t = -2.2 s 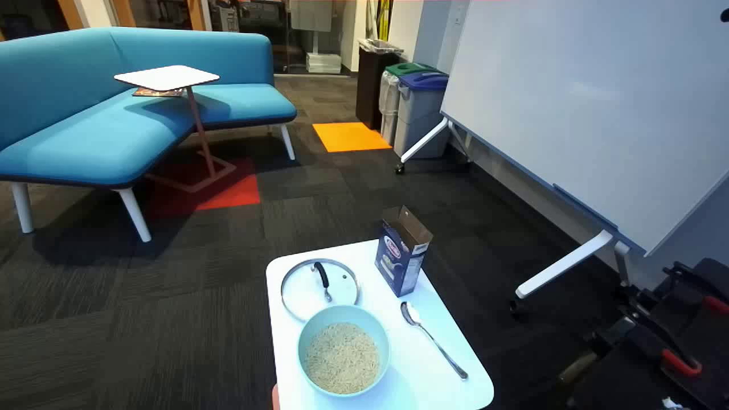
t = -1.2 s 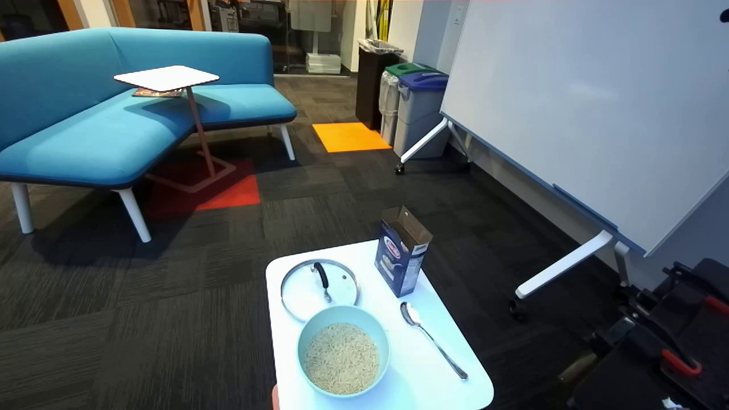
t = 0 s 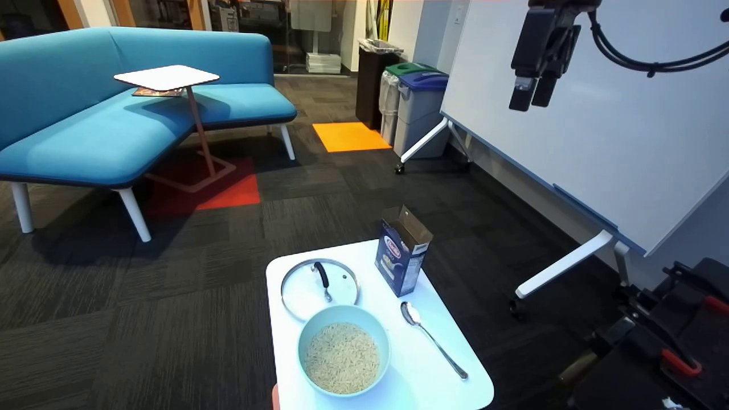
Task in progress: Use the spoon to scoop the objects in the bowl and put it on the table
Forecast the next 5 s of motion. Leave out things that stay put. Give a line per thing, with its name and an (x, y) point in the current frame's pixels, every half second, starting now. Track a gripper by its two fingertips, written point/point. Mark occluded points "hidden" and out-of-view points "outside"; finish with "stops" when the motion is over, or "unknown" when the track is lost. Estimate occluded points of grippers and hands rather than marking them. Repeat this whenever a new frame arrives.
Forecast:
gripper: (536, 105)/(517, 109) (522, 190)/(505, 205) (505, 254)/(483, 270) (505, 273)/(482, 291) (502, 296)/(477, 318) (488, 322)/(460, 346) (471, 326)/(443, 349) (460, 330)/(430, 352) (454, 336)/(428, 356) (442, 341)/(433, 348) (442, 336)/(438, 338)

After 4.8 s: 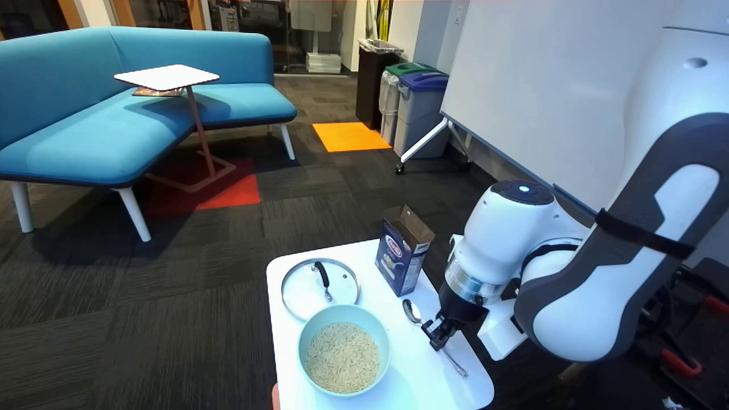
metal spoon: (433, 336) (447, 320) (461, 304) (468, 290) (443, 284) (417, 278) (395, 302) (396, 307) (401, 317) (391, 317) hidden
gripper: (438, 341)/(435, 343) (459, 331)/(456, 334) (481, 305)/(481, 310) (482, 293)/(483, 298) (469, 273)/(471, 278) (429, 270)/(432, 274) (406, 292)/(409, 296) (406, 297)/(410, 301) (417, 307)/(421, 312) (409, 298)/(413, 302) (394, 302)/(397, 306)

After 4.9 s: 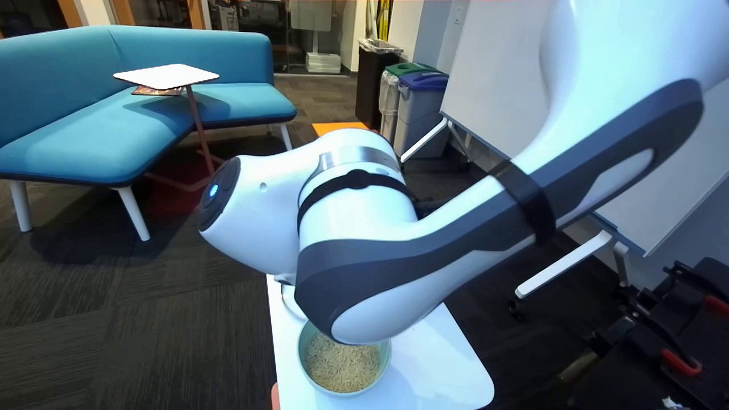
gripper: (398, 300)/(401, 305) (386, 308)/(389, 312) (394, 300)/(397, 305) (396, 297)/(399, 302) (390, 299)/(392, 303) (377, 291)/(380, 295) (380, 290)/(383, 294) (381, 294)/(384, 297) (374, 296)/(377, 300) (365, 300)/(368, 303) (353, 305)/(357, 308)

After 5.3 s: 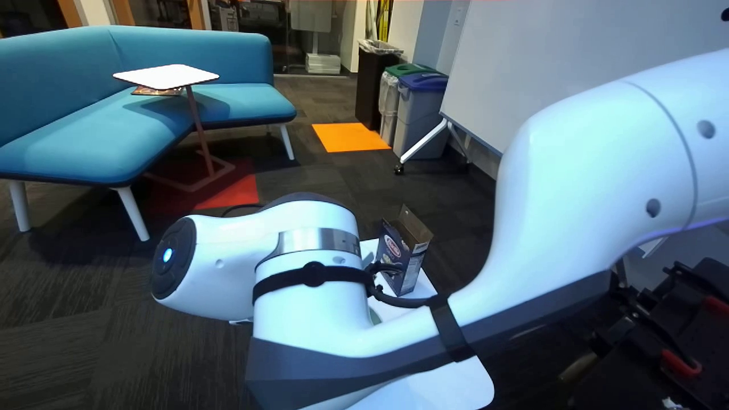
light teal bowl of rice: hidden hidden hidden hidden hidden hidden hidden hidden (315, 345) (323, 346) (330, 347)
gripper: (350, 306)/(353, 309) (344, 307)/(347, 310) (342, 308)/(345, 312) (339, 312)/(343, 316) (338, 313)/(341, 317) (337, 313)/(340, 317) (335, 310)/(338, 314) (335, 310)/(338, 315) (336, 321)/(339, 325) (343, 328)/(346, 332) (359, 324)/(362, 329)

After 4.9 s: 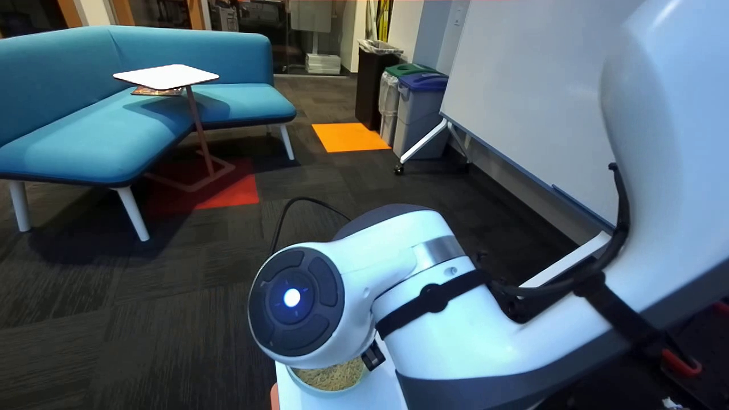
metal spoon: hidden (354, 331) (355, 330) (355, 332) (359, 336) (372, 342) (400, 348) (426, 350) (437, 341) (439, 331) (436, 331)
spoonful of rice grains: hidden (329, 353) (326, 353) (323, 353) (325, 353) (337, 353) (365, 352) (390, 351) (402, 340) (405, 329) (402, 329)
gripper: (357, 325)/(360, 330) (367, 319)/(370, 324) (367, 320)/(370, 324) (364, 323)/(367, 328) (369, 329)/(372, 334) (382, 337)/(384, 343) (410, 344)/(412, 350) (437, 349)/(438, 355) (447, 342)/(448, 347) (448, 330)/(449, 335) (445, 330)/(447, 335)

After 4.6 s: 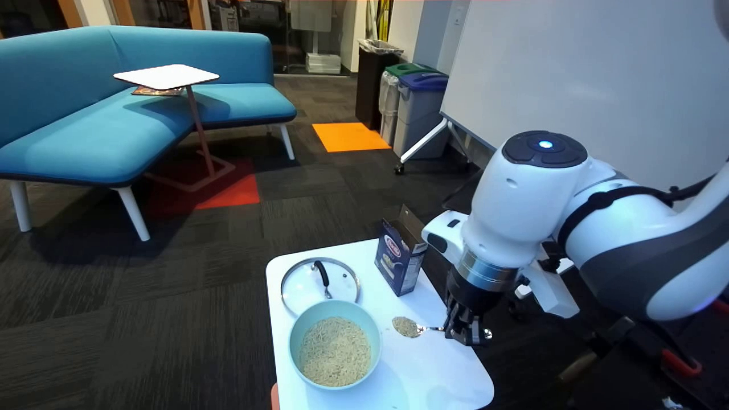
metal spoon: (440, 329) (435, 331) (432, 334) (428, 337) (425, 339) (423, 341) stops
spoonful of rice grains: (406, 327) (401, 329) (398, 332) (395, 336) (392, 338) stops
gripper: (448, 329)/(449, 335) (444, 331)/(445, 336) (436, 335)/(437, 340) (433, 337)/(434, 342) (431, 339)/(432, 344) (429, 341)/(429, 346) (427, 342)/(428, 347) (426, 338)/(428, 352) (424, 323)/(430, 363) (421, 316)/(432, 364) (446, 302)/(462, 355)

